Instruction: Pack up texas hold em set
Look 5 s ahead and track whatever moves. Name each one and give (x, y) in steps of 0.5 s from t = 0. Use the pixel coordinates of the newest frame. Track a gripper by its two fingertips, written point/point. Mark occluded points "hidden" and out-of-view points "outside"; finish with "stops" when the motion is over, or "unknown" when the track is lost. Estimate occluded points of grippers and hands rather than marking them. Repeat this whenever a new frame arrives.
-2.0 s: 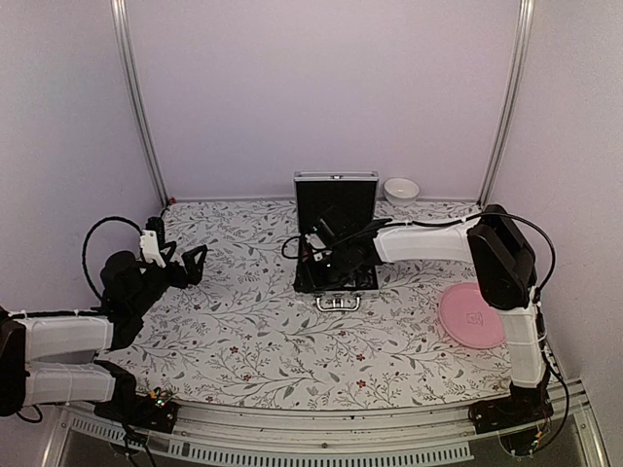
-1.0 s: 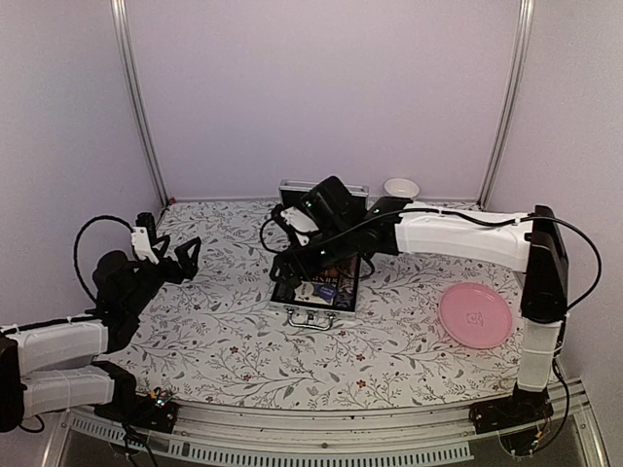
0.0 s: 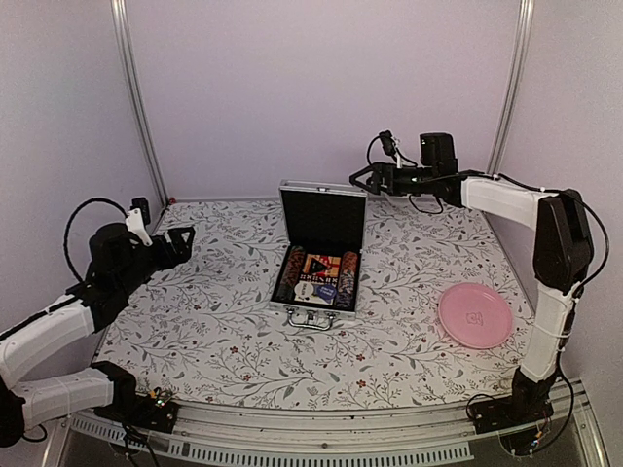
silver aluminium poker case: (319, 255) (319, 255) (316, 280) (316, 280) (316, 280) (316, 280) (316, 280) (341, 279) (350, 279) stops
robot's left gripper: (163, 238)/(193, 230) (163, 238)/(192, 231) (168, 238)/(197, 233) (221, 252)/(244, 255) (259, 265)/(281, 265) (268, 279)/(289, 277) (274, 288)/(296, 287) (304, 303)/(326, 304) (314, 284)/(333, 292) (331, 278)/(345, 287) (336, 283)/(348, 294)
robot's right gripper: (351, 179)/(368, 182) (346, 192)/(353, 191) (316, 264)/(321, 257) (305, 290)/(317, 283) (341, 290)/(361, 292) (349, 291)/(369, 298) (349, 288)/(369, 295) (367, 289)/(389, 297) (390, 313)/(410, 321) (385, 304)/(401, 311) (375, 307)/(389, 313)

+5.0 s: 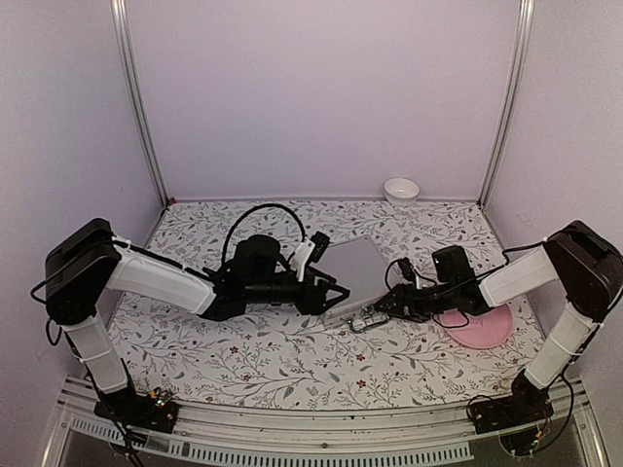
robot's left gripper: (336, 283)/(348, 294) (332, 280)/(348, 296) (333, 286)/(350, 309) (334, 292)/(351, 316) (330, 283)/(348, 302) (335, 288)/(347, 298) (335, 299)/(342, 305) stops
robot's right gripper: (375, 307)/(389, 313) (373, 305)/(387, 313) (373, 303)/(385, 313) (370, 298)/(381, 309) (362, 307)/(375, 316) (358, 315)/(374, 322) (355, 316)/(372, 320) (353, 315)/(369, 321) (353, 308)/(369, 316) (353, 306)/(368, 315) (354, 302)/(368, 312)

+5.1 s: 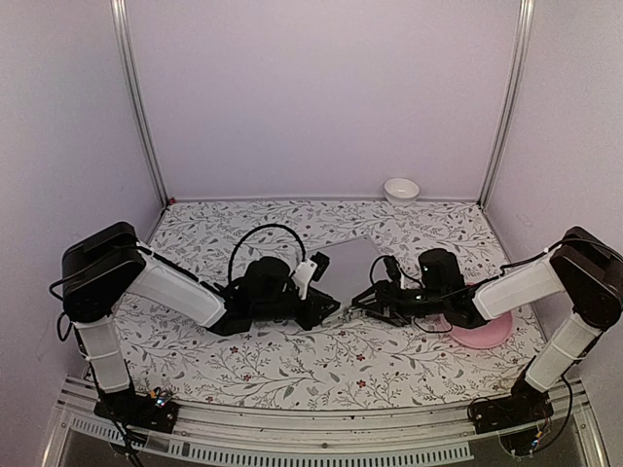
robot's right gripper: (353, 301)/(367, 312) (352, 302)/(365, 313) (359, 307)/(374, 315) (358, 316)/(374, 321) (354, 314)/(370, 318) (358, 317)/(369, 321) (363, 320)/(368, 323) (363, 319)/(366, 321) (356, 310)/(361, 314) (355, 307)/(359, 312) (360, 310)/(364, 315)

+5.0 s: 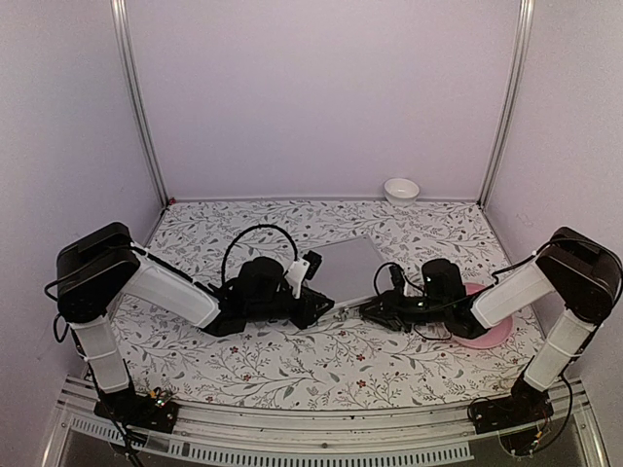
robot's right gripper: (360, 310)/(365, 315) (367, 318)/(370, 320) (364, 319)/(365, 320) (362, 318)/(363, 319) (367, 311)/(368, 312) (367, 320)/(368, 321) (366, 320)/(367, 321) (366, 320)/(367, 320) (366, 321)/(366, 321) (364, 320)/(364, 321) (358, 328)/(359, 329)

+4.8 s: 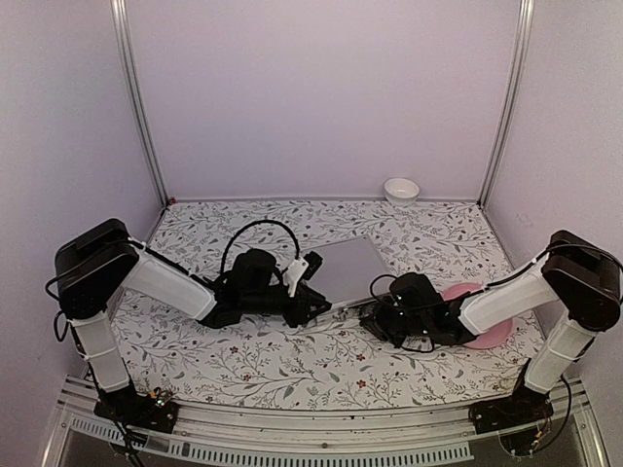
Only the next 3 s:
robot's left gripper: (323, 300)/(329, 306) (323, 300)/(329, 306) (323, 300)/(329, 306) (322, 300)/(328, 306) (321, 299)/(326, 305) (305, 290)/(313, 297) (272, 247)/(291, 254)
robot's right gripper: (360, 323)/(361, 324) (359, 326)/(359, 327) (362, 325)/(363, 326) (361, 320)/(362, 320) (359, 317)/(359, 318) (368, 312)/(376, 322) (354, 239)/(385, 249)

